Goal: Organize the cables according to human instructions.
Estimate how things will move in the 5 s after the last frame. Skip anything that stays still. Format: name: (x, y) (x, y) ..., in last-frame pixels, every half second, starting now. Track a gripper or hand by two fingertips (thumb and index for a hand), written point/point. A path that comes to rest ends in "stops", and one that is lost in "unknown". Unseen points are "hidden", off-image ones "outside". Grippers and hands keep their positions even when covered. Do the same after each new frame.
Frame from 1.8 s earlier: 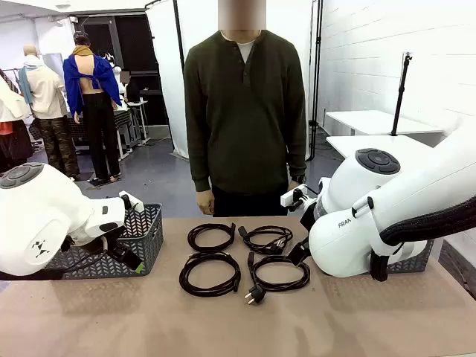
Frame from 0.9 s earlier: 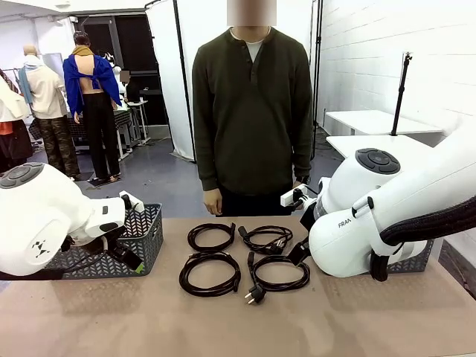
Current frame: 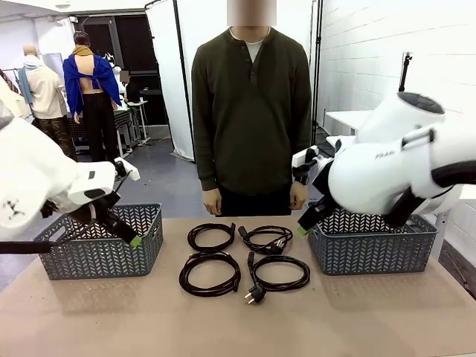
hand on the left: (219, 212)/(216, 214) (219, 212)/(216, 214) (219, 212)/(216, 214) (220, 213)/(217, 215) (221, 213)/(218, 216) (228, 211)/(224, 213) (231, 209)/(227, 212) (227, 209)/(224, 212) (214, 209)/(211, 211) (203, 208)/(200, 210) (214, 210)/(210, 212)
hand on the right: (291, 206)/(294, 209) (291, 206)/(294, 209) (291, 205)/(294, 208) (306, 199)/(316, 201) (331, 190)/(352, 190) (339, 192)/(360, 195) (341, 194)/(363, 198) (341, 194)/(362, 199) (339, 194)/(361, 199) stops
robot's left gripper: (137, 243)/(116, 228) (124, 225)/(109, 212) (119, 222)/(104, 210) stops
robot's right gripper: (324, 217)/(300, 232) (334, 204)/(314, 219) (334, 204)/(315, 218) (336, 203)/(316, 218) (336, 203)/(316, 218) (336, 203)/(316, 218) (336, 203)/(316, 218) (336, 203)/(316, 218) (332, 205)/(312, 219) (311, 213)/(286, 225) (302, 227)/(276, 238)

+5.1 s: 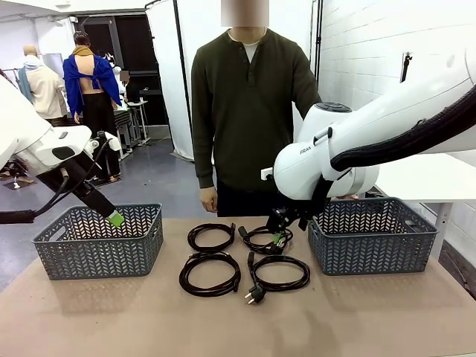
robot's right gripper: (301, 230)/(275, 240) (301, 229)/(275, 239) (301, 233)/(274, 242) (293, 246)/(263, 252) (283, 259)/(254, 265) (279, 266)/(250, 272) (279, 271)/(250, 277) (279, 274)/(249, 280) (275, 277)/(254, 281) (264, 279)/(258, 280) (258, 274)/(253, 275)

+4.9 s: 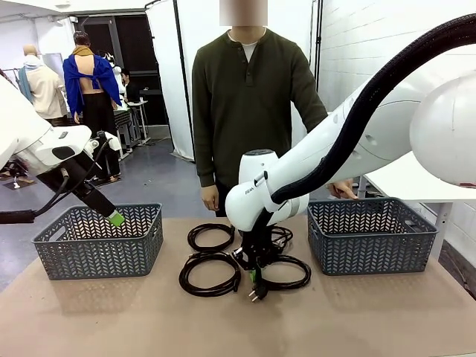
coiled black power cable with plug: (280, 275) (279, 257) (278, 238) (277, 219) (279, 219) (283, 216) (299, 204) (334, 192) (354, 188) (362, 189) (362, 190)
hand on the right: (336, 196)/(358, 199) (336, 196)/(358, 199) (336, 196)/(358, 199) (335, 196)/(358, 199) (335, 196)/(358, 199) (327, 197)/(347, 200) (296, 201)/(301, 204) (289, 201)/(293, 204) stops
robot's right gripper: (258, 277)/(253, 278) (256, 252)/(251, 253) (252, 237)/(248, 239) (276, 223)/(274, 226) (279, 222)/(278, 225) (279, 222)/(278, 225) (295, 208)/(295, 211) (333, 193)/(333, 196) (361, 191)/(362, 194) (362, 196)/(363, 199) (361, 196)/(362, 200)

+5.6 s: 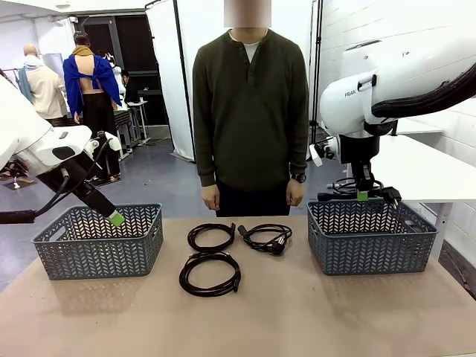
coiled black power cable with plug: (361, 192) (360, 201) (361, 208) (361, 216) (361, 237) stops
robot's right gripper: (361, 197)/(362, 200) (360, 206)/(362, 209) (361, 213)/(363, 216) (362, 221)/(364, 224) (361, 221)/(366, 229) (359, 209)/(371, 225) (360, 202)/(371, 220) (360, 202)/(370, 219) (359, 197)/(363, 213) (345, 199)/(342, 216) (331, 212)/(325, 232)

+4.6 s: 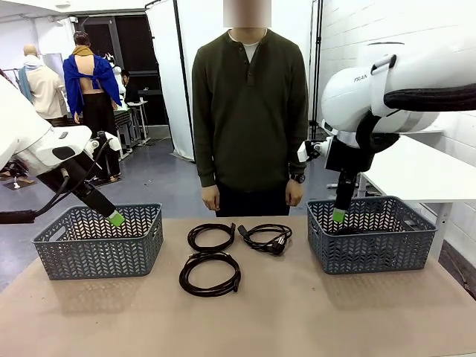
hand on the left: (218, 208)/(214, 210) (219, 208)/(215, 210) (220, 208)/(216, 210) (223, 208)/(219, 210) (226, 206)/(223, 208) (229, 203)/(226, 206) (227, 205)/(224, 207) (222, 208)/(218, 209) (215, 209)/(212, 211) stops
hand on the right: (286, 203)/(290, 206) (287, 203)/(291, 206) (290, 204)/(293, 207) (329, 196)/(344, 199) (338, 193)/(357, 197) stops
robot's right gripper: (342, 202)/(337, 220) (329, 214)/(323, 235) (330, 214)/(324, 235) (330, 214)/(324, 235) (330, 214)/(324, 235) (330, 214)/(324, 235) (330, 214)/(324, 235) (324, 213)/(316, 232) (302, 212)/(290, 228) (288, 218)/(276, 232) (286, 218)/(274, 232)

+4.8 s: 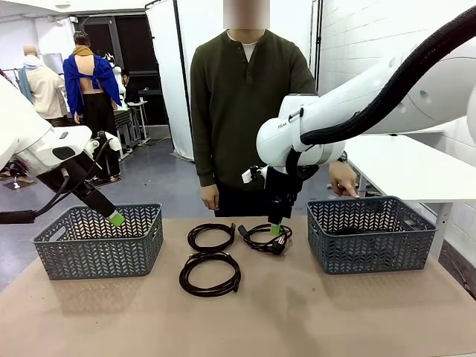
robot's right gripper: (286, 218)/(274, 233) (286, 218)/(275, 232) (284, 217)/(273, 231) (269, 214)/(259, 229) (264, 219)/(255, 235) (263, 224)/(253, 239) (262, 224)/(252, 239) (262, 227)/(252, 242) (261, 232)/(251, 248) (260, 237)/(251, 252) (259, 240)/(249, 255)

